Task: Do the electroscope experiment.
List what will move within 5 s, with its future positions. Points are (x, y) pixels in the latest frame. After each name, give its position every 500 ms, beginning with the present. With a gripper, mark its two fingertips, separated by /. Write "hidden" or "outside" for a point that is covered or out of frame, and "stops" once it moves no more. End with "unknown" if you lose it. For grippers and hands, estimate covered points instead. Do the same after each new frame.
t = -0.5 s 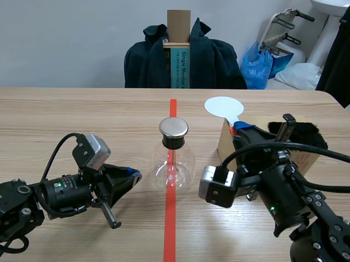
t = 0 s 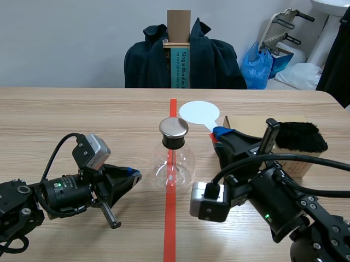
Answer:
white round paddle with red-taped handle: (202, 117) (199, 119) (196, 120) (206, 116) (215, 114) (189, 124) (173, 132) (178, 129) (201, 118) (255, 71) (283, 59)
robot's right gripper: (216, 132)/(216, 132) (195, 143)/(195, 142) (196, 143)/(196, 142) (221, 130)/(222, 129) (232, 127)/(232, 126) (201, 139)/(202, 138) (191, 146)/(191, 145) (192, 145)/(193, 144) (216, 132)/(216, 132) (255, 106)/(255, 105) (296, 97)/(297, 96)

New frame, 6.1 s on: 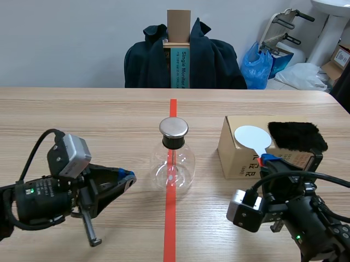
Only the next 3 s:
robot's left gripper: (133, 177)/(133, 177) (92, 175)/(108, 226) (74, 175)/(101, 239) (59, 151)/(94, 198) stops
robot's right gripper: (263, 158)/(263, 157) (262, 160)/(269, 147) (260, 157)/(282, 125) (293, 211)/(315, 178) (335, 133)/outside (294, 61)/(343, 42) (259, 92)/(295, 63)

